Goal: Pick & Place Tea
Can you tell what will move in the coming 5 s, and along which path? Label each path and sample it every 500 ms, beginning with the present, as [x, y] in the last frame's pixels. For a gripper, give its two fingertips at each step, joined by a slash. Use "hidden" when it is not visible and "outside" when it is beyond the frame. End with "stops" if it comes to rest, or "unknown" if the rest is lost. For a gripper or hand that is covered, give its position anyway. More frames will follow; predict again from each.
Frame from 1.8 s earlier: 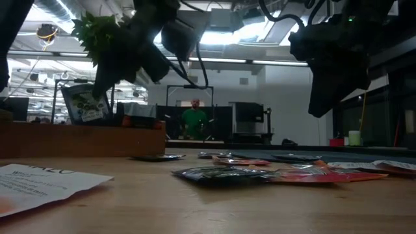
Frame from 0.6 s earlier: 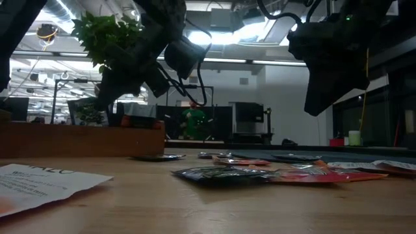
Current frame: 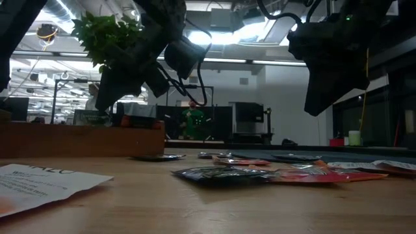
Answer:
red tea packet: [304, 174] [304, 174] [304, 174] [304, 174] [304, 174] [304, 174] [304, 174] [304, 175] [306, 177] [312, 177] [317, 177]
robot's left gripper: [99, 109]/[97, 107] [117, 84]/[116, 82] [174, 6]/outside [188, 26]/[190, 14] [161, 55]/[162, 48] [187, 113]/[187, 113] [173, 171]/[173, 171] [187, 174]/[187, 174] [190, 174]/[190, 174] [192, 173]/[192, 173] [185, 172]/[185, 172]
robot's right gripper: [307, 113]/[312, 116] [307, 112]/[312, 115] [306, 105]/[310, 110] [298, 64]/[303, 76] [295, 61]/[306, 78] [278, 112]/[292, 129] [285, 143]/[301, 158] [281, 156]/[298, 173] [259, 165]/[275, 181] [249, 162]/[261, 175] [252, 165]/[253, 166]

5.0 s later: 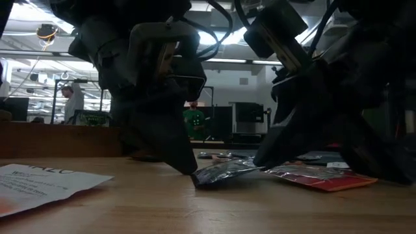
black tea packet: [230, 172] [213, 128] [196, 85] [183, 47] [184, 34] [176, 33] [174, 31] [171, 29] [169, 27] [155, 34] [119, 63]
robot's left gripper: [187, 173]/[188, 172] [159, 89]/[159, 88] [147, 26]/[147, 25] [132, 30]/[132, 28] [155, 37]/[155, 21] [163, 39]/[163, 22] [168, 34]/[168, 28] [169, 27]/[169, 27] [169, 16]/[169, 16] [157, 28]/[157, 28] [110, 48]/[111, 47]
robot's right gripper: [253, 166]/[254, 167] [233, 140]/[233, 141] [200, 78]/[200, 78] [198, 46]/[199, 46] [184, 33]/[184, 33] [182, 29]/[182, 29] [181, 27]/[181, 28] [176, 26]/[177, 29] [172, 19]/[175, 31] [202, 15]/[206, 26] [211, 28]/[216, 39]

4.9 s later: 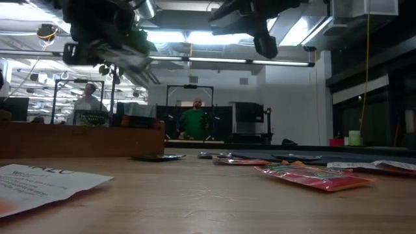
black tea packet: [121, 60] [109, 77] [98, 95] [93, 102] [90, 110] [90, 119] [90, 121] [91, 126] [92, 131] stops
robot's left gripper: [118, 48]/[118, 48] [96, 68]/[96, 68] [103, 85]/[103, 85] [96, 94]/[96, 94] [96, 100]/[96, 100] [99, 106]/[99, 106] [97, 111]/[97, 111] [100, 111]/[98, 111] [143, 74]/[144, 72] [204, 22]/[206, 15] [210, 79]/[214, 71]
robot's right gripper: [209, 24]/[213, 36] [214, 34]/[219, 44] [220, 42]/[224, 52] [230, 55]/[233, 63] [229, 55]/[233, 63] [229, 56]/[233, 63] [229, 56]/[232, 63] [228, 56]/[232, 64] [235, 62]/[239, 70] [247, 84]/[252, 92] [269, 115]/[275, 123]

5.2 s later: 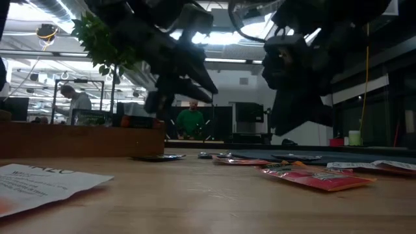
orange-red tea packet: [242, 161] [242, 161] [242, 161] [242, 161] [242, 161] [242, 161] [242, 161] [237, 161] [232, 161] [224, 156] [202, 136]
robot's left gripper: [211, 101]/[216, 93] [207, 124]/[210, 121] [198, 129]/[200, 127] [186, 137]/[189, 136] [188, 138]/[191, 136] [203, 134]/[205, 132] [207, 156]/[208, 156] [201, 160]/[204, 160] [204, 163]/[217, 155] [204, 164]/[212, 159] [209, 158]/[209, 158]
robot's right gripper: [270, 128]/[275, 136] [269, 144]/[275, 151] [268, 144]/[274, 150] [269, 143]/[274, 150] [267, 143]/[273, 150] [265, 143]/[270, 149] [264, 147]/[271, 153] [261, 162]/[268, 168] [250, 158]/[257, 164] [241, 158]/[249, 164] [241, 156]/[248, 163]

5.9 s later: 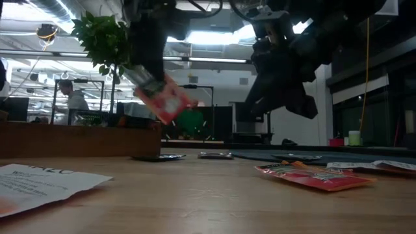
black tea packet: [88, 131] [88, 131] [85, 131] [86, 131] [99, 132] [98, 132] [98, 132] [98, 132] [96, 132] [92, 132] [91, 132]
orange-red tea packet: [163, 98] [144, 97] [127, 107] [124, 116] [135, 122] [136, 123] [139, 126] [140, 126] [137, 126] [136, 130] [138, 133]
wooden tea box: [79, 140] [79, 140] [77, 140] [78, 140] [89, 140] [87, 140] [87, 140] [87, 140] [85, 140] [81, 140] [80, 140]
robot's left gripper: [160, 80]/[160, 80] [137, 79]/[137, 79] [123, 98]/[123, 98] [135, 102]/[135, 102] [140, 108]/[140, 108] [142, 110]/[143, 109] [145, 108]/[147, 108] [149, 109]/[149, 109] [143, 108]/[143, 108] [144, 115]/[144, 115] [144, 113]/[146, 113]
robot's right gripper: [247, 105]/[252, 114] [246, 104]/[252, 114] [246, 104]/[251, 114] [244, 104]/[250, 113] [243, 103]/[249, 112] [243, 102]/[248, 111] [242, 102]/[248, 111] [242, 102]/[248, 111] [242, 102]/[248, 111] [241, 99]/[246, 109] [240, 98]/[245, 108]

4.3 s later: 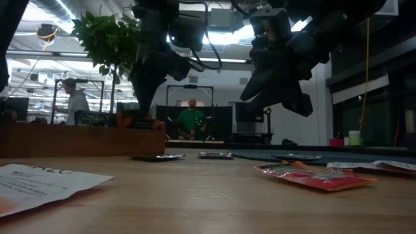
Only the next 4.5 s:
white Tazo tea packet: [34, 187] [34, 187] [34, 187] [34, 187] [34, 187] [34, 187] [34, 187] [36, 189] [38, 192] [39, 193]
robot's left gripper: [144, 113]/[144, 113] [144, 115]/[145, 115] [157, 94]/[159, 92] [182, 33]/[182, 24] [100, 20]/[91, 1] [37, 48]/[17, 31] [10, 130]/outside [8, 167]/outside [22, 170]/outside outside
robot's right gripper: [241, 101]/[247, 110] [240, 98]/[245, 108] [239, 98]/[244, 107] [246, 88]/[250, 100] [228, 9]/[232, 26] outside outside outside [7, 168]/[42, 188] [75, 204]/[98, 211]

